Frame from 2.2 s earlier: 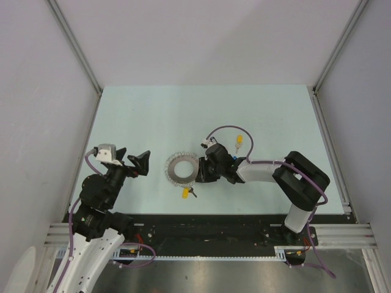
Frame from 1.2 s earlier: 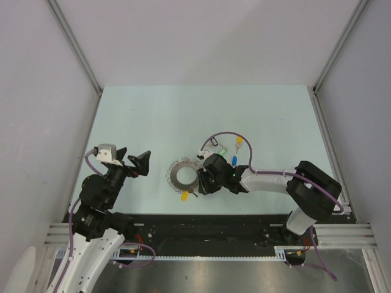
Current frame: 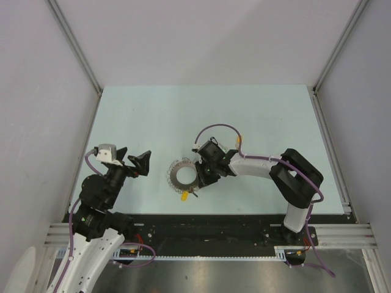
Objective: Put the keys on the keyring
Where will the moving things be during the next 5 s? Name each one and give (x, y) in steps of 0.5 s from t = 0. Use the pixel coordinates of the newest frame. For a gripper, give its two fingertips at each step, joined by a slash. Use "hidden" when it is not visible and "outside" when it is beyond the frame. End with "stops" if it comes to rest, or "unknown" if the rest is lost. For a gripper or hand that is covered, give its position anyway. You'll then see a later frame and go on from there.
metal keyring disc with small rings and yellow tag: (186, 175) (185, 173) (190, 167) (193, 168) (194, 175) (196, 175) (196, 177) (199, 178) (197, 173) (200, 172) (200, 174)
robot's left gripper: (127, 147)/(149, 150) (130, 147)/(152, 151) (152, 144)/(170, 157) (175, 136)/(185, 155) (187, 153)/(189, 165) (193, 163)/(194, 171) (195, 164)/(196, 170) (196, 164)/(198, 172) (199, 165)/(199, 168) stops
robot's right gripper: (200, 186)/(202, 186) (200, 183)/(200, 183) (196, 160)/(196, 160) (197, 159)/(197, 159) (199, 165)/(199, 165) stops

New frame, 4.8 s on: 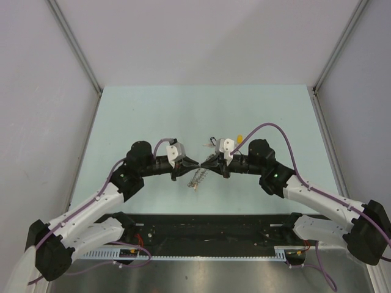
metal keyring disc with small rings and yellow tag: (201, 172) (198, 174) (195, 174) (192, 175) (188, 176) (188, 173) (188, 172) (182, 172) (189, 166) stops
robot's left gripper: (198, 163)/(199, 165) (198, 164)/(198, 164) (193, 167)/(193, 167) (189, 165)/(189, 165) (186, 166)/(186, 166) (186, 165)/(186, 165) (185, 165)/(185, 165) (183, 160)/(185, 164) (176, 149)/(183, 159) (182, 155)/(186, 161) (184, 156)/(187, 163)
robot's right gripper: (200, 165)/(200, 165) (201, 167)/(203, 160) (212, 161)/(219, 151) (208, 168)/(215, 159) (193, 160)/(199, 151) (188, 164)/(193, 155) (185, 163)/(189, 156) (186, 159)/(186, 159) (190, 156)/(190, 156) stops

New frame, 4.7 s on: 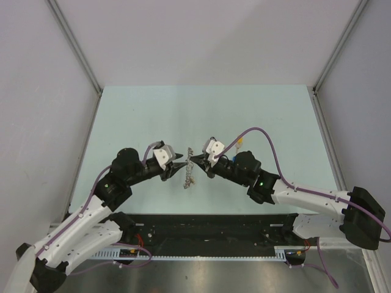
metal keyring disc with small rings and yellow tag: (189, 168) (188, 169) (188, 168) (189, 172) (190, 173) (189, 173) (189, 173) (191, 174) (189, 172) (192, 178) (195, 185)
robot's left gripper: (183, 156)/(187, 162) (184, 157)/(187, 163) (187, 161)/(188, 163) (188, 165)/(188, 165) (187, 164)/(187, 164) (187, 164)/(187, 164) (188, 164)/(188, 164) (188, 164)/(188, 164) (188, 163)/(188, 163) (189, 167)/(189, 167) (194, 179)/(194, 179)
robot's right gripper: (190, 157)/(190, 157) (190, 159)/(190, 159) (190, 163)/(190, 163) (190, 165)/(190, 165) (207, 152)/(216, 142) (201, 163)/(207, 153) (191, 165)/(193, 160) (193, 163)/(193, 163) (195, 172)/(195, 171) (206, 178)/(210, 164) (226, 155)/(237, 148)

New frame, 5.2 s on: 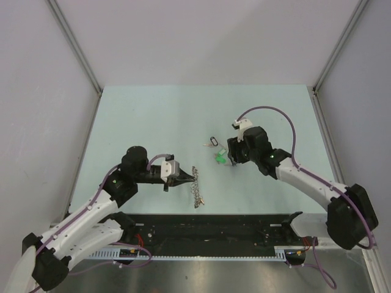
metal keyring disc with small rings and yellow tag: (195, 187) (191, 180) (191, 180) (191, 179) (191, 179) (191, 179) (191, 179) (194, 175) (198, 175) (197, 182) (196, 184)
key with light green tag: (222, 150) (222, 150) (222, 150) (222, 151) (222, 151) (222, 149) (222, 144) (218, 151) (213, 168) (207, 177) (204, 180)
robot's left gripper: (195, 179)/(195, 179) (191, 171)/(191, 171) (190, 170)/(190, 170) (190, 170)/(190, 170) (190, 170)/(190, 170) (190, 170)/(190, 170) (190, 170)/(190, 170) (195, 164)/(195, 164) (197, 166)/(197, 166) (197, 174)/(197, 174) (197, 176)/(197, 176)
robot's right gripper: (229, 155)/(240, 151) (230, 160)/(237, 158) (227, 154)/(232, 153) (224, 149)/(227, 148) (226, 150)/(228, 149) (227, 149)/(227, 149) (227, 142)/(227, 142) (221, 143)/(221, 143) (214, 165)/(214, 165) (206, 174)/(206, 174) (204, 177)/(204, 177)

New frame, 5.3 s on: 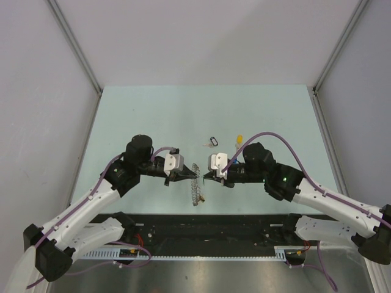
robot's left gripper: (197, 176)/(197, 176) (197, 177)/(197, 177) (197, 177)/(197, 177) (197, 177)/(197, 177) (197, 177)/(197, 177) (198, 177)/(198, 177) (198, 177)/(198, 177) (198, 177)/(198, 177) (198, 175)/(198, 175) (198, 171)/(198, 171) (195, 166)/(195, 167)

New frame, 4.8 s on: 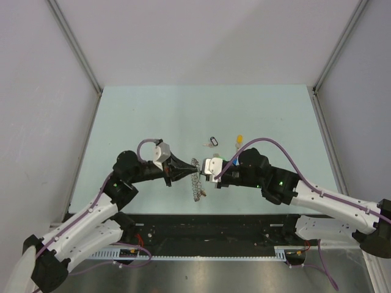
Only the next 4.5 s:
metal keyring disc with small rings and yellow tag: (196, 179) (200, 187) (200, 190) (201, 191) (201, 191) (199, 187) (197, 183) (198, 185) (202, 190) (202, 192)
robot's left gripper: (197, 168)/(197, 168) (192, 164)/(193, 167) (196, 167)/(197, 178) (200, 177)/(199, 183) (202, 182)/(202, 182) (199, 177)/(199, 177) (197, 168)/(197, 168) (190, 164)/(192, 169) (196, 163)/(198, 176) (200, 174)/(199, 183)
robot's right gripper: (200, 173)/(200, 173) (202, 177)/(202, 177) (203, 179)/(203, 179) (203, 181)/(203, 181) (203, 181)/(203, 181) (204, 178)/(204, 178) (200, 175)/(200, 175) (200, 177)/(200, 177) (202, 180)/(202, 180) (202, 183)/(202, 183)

